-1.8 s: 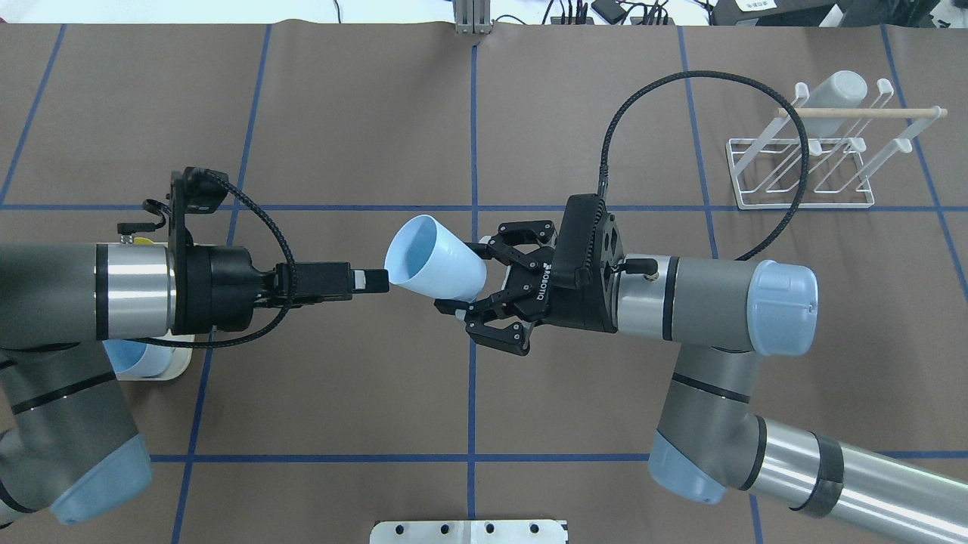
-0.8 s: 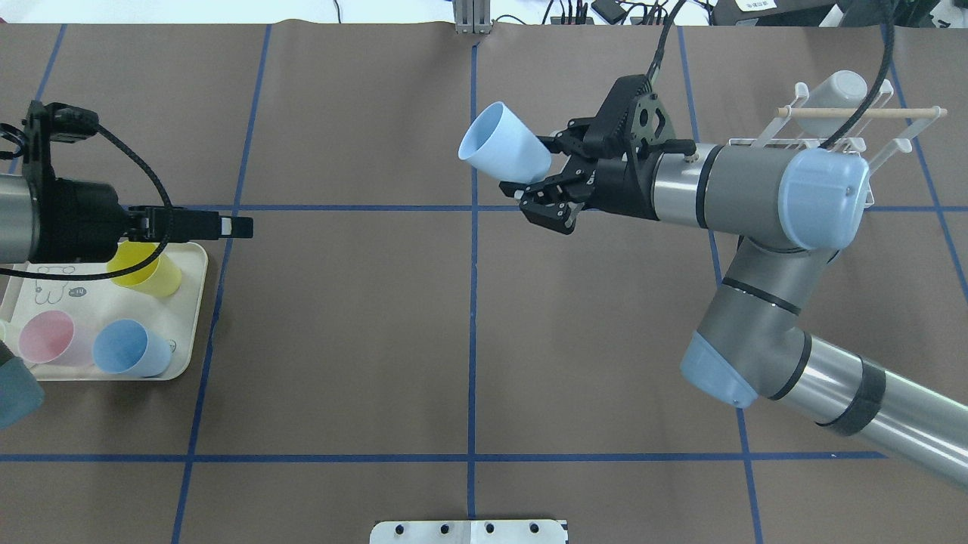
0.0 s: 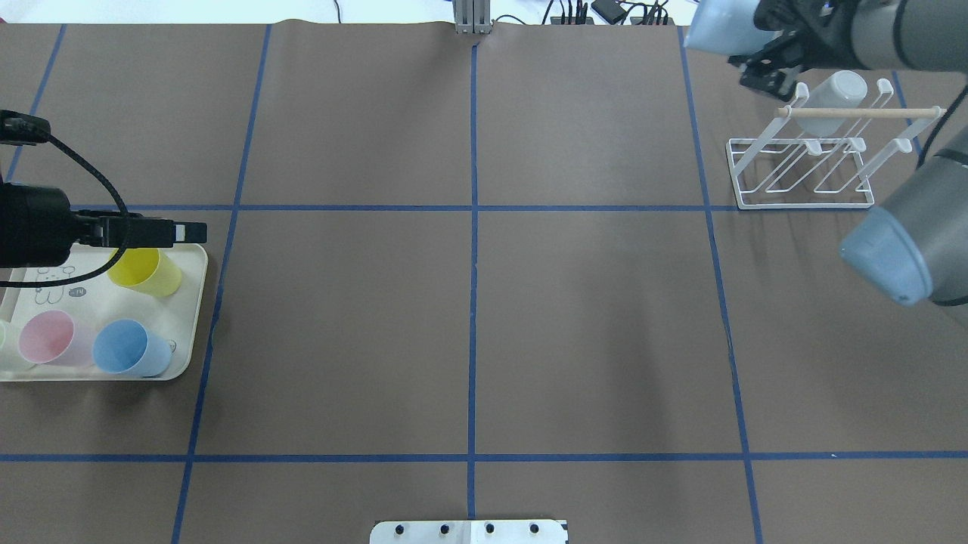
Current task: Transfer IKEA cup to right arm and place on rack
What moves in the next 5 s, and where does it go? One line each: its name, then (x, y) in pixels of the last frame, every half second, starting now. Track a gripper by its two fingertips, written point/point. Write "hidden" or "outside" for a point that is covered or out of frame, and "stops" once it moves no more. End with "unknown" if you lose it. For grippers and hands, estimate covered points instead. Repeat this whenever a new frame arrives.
light blue cup: (726, 26) (829, 23) (899, 23) (906, 30) (912, 36) (914, 44) (905, 54) (899, 61) (892, 71) (885, 79) (880, 85)
robot's right gripper: (732, 61)/(759, 8) (889, 36)/outside (943, 33)/outside outside outside/(948, 4) (960, 42)/(927, 12) (945, 49)/(914, 20) (945, 53)/(914, 24) (942, 61)/(910, 33) (934, 68)/(901, 41) (929, 75)/(896, 50)

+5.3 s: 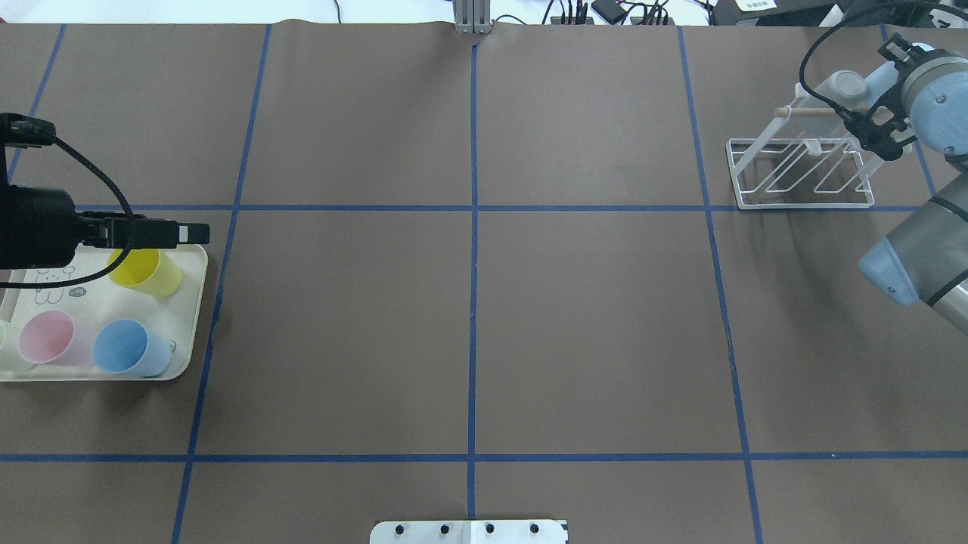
robot's left gripper: (168, 228)/(208, 234) (169, 228)/(208, 234) (171, 227)/(211, 234) (169, 227)/(208, 234) (130, 208)/(174, 221) (85, 209)/(134, 226) (75, 208)/(126, 226) (72, 209)/(124, 226) (73, 211)/(125, 228) (78, 218)/(131, 232) (83, 230)/(135, 244)
robot's right gripper: (932, 76)/(899, 50) (939, 72)/(904, 45) (943, 75)/(897, 39) (910, 71)/(872, 27) (862, 101)/(860, 36) (800, 123)/(834, 56) (744, 147)/(784, 89) (709, 182)/(745, 127) (678, 217)/(709, 164) (662, 231)/(691, 177) (658, 237)/(687, 183)

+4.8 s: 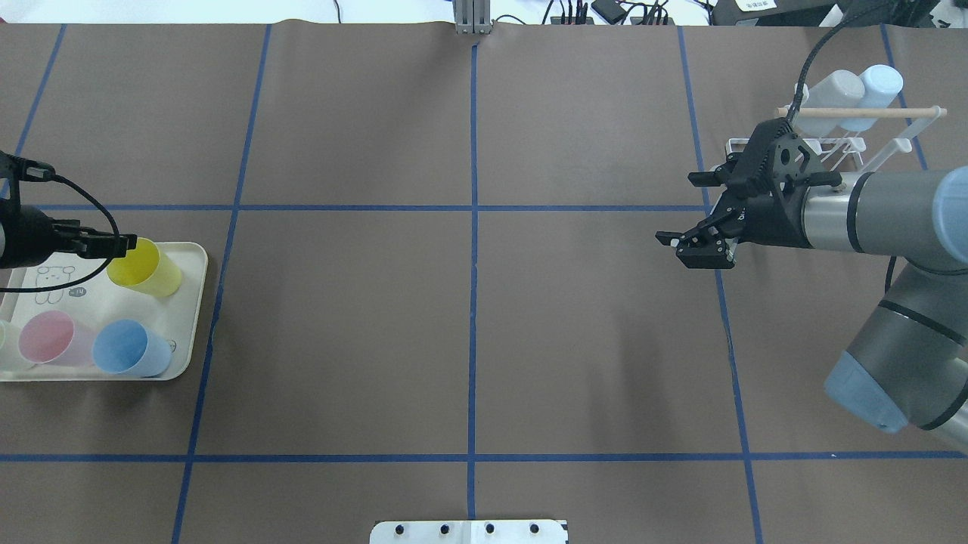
yellow cup: (145, 267) (147, 265) (149, 263) (151, 260) (169, 237) (231, 220) (304, 244) (381, 281) (428, 306) stops
robot's left gripper: (81, 227)/(134, 241) (100, 241)/(136, 251) (118, 249)/(132, 253) (125, 247)/(126, 248) (138, 225)/(140, 225) (205, 210)/(206, 210) (309, 226)/(310, 225) (373, 273)/(373, 273) (393, 297)/(394, 297) stops
robot's right gripper: (659, 235)/(688, 182) (657, 239)/(686, 185) (656, 242)/(684, 188) (654, 244)/(682, 191) (637, 260)/(664, 205) (575, 290)/(598, 231) (479, 326)/(505, 263) (446, 346)/(473, 280) (431, 351)/(459, 283) (425, 357)/(451, 287) (424, 359)/(449, 292)

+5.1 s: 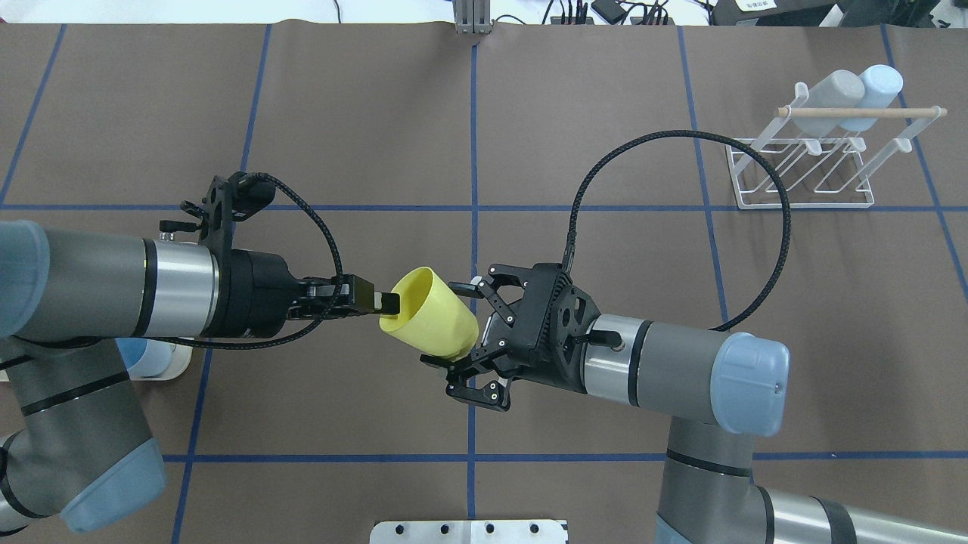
yellow cup: (431, 313) (431, 306) (438, 300) (463, 277) (506, 233) (582, 171) (684, 92) (763, 38) (785, 41) (807, 44) (825, 52)
robot's left gripper: (396, 303)/(396, 303) (395, 303)/(396, 303) (387, 303)/(402, 300) (341, 290)/(384, 279) (229, 251)/(274, 252) (131, 224)/(180, 244) (109, 219)/(158, 245) stops
robot's right gripper: (424, 357)/(449, 291) (425, 349)/(449, 288) (430, 339)/(451, 289) (448, 325)/(470, 277) (504, 267)/(527, 226) (588, 200)/(607, 159) (707, 117)/(708, 67) (804, 48)/outside (833, 37)/outside (856, 43)/(828, 6) (864, 60)/(836, 26)

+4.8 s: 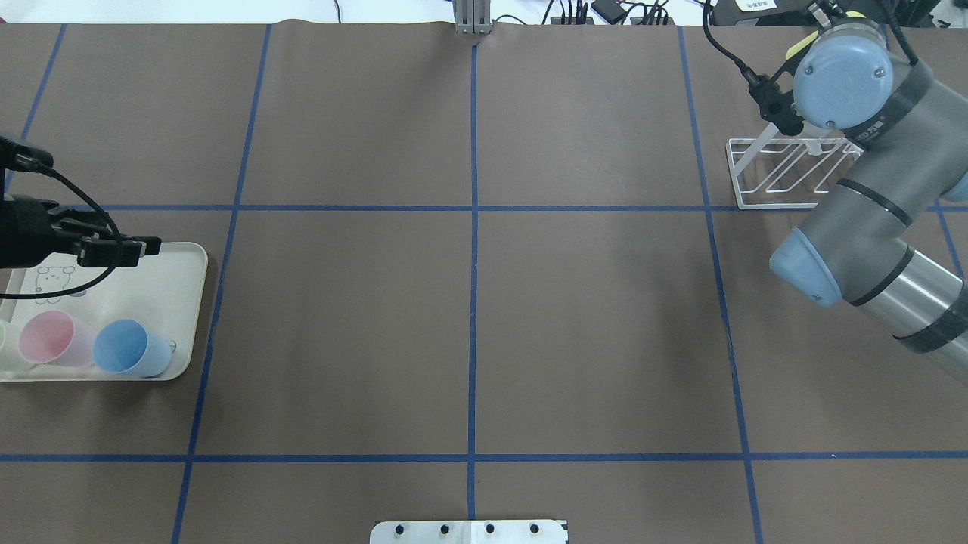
yellow cup: (821, 47) (829, 62) (820, 71) (805, 80) (789, 102) (786, 106) (786, 107) hidden hidden (786, 107) (786, 107)
robot's left gripper: (109, 221)/(158, 245) (109, 221)/(158, 245) (109, 221)/(158, 245) (110, 221)/(159, 245) (110, 221)/(159, 245) (111, 222)/(160, 245) (110, 222)/(159, 244) (108, 220)/(158, 243) (89, 217)/(142, 240) outside/(53, 284) outside
robot's right gripper: (861, 53)/(832, 18) (867, 69)/(839, 36) (854, 79)/(826, 48) (841, 84)/(814, 53) (834, 90)/(805, 58) (837, 96)/(800, 53) (818, 90)/(789, 39) (754, 120)/(761, 55) (670, 151)/(709, 92) (594, 192)/(644, 146) (568, 223)/(616, 178)

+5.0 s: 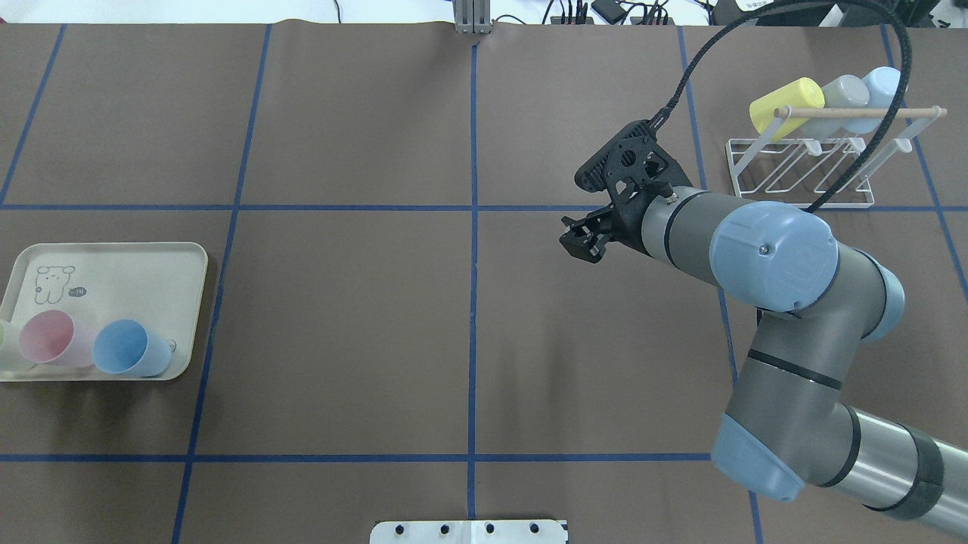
white cup: (3, 345) (3, 345) (3, 345) (4, 347) (5, 351) (2, 328) hidden hidden (103, 207) (258, 221) (365, 249)
robot's left gripper: outside outside outside outside outside outside outside outside (63, 190)/(63, 190) (232, 208)/(232, 208) (340, 238)/(341, 238)
robot's right gripper: (568, 223)/(616, 178) (565, 229)/(612, 185) (563, 232)/(610, 187) (563, 232)/(610, 187) (563, 233)/(610, 188) (548, 239)/(595, 193) (536, 250)/(581, 204) (507, 277)/(549, 229) (475, 318)/(511, 263) (456, 336)/(490, 278) (448, 341)/(478, 283)

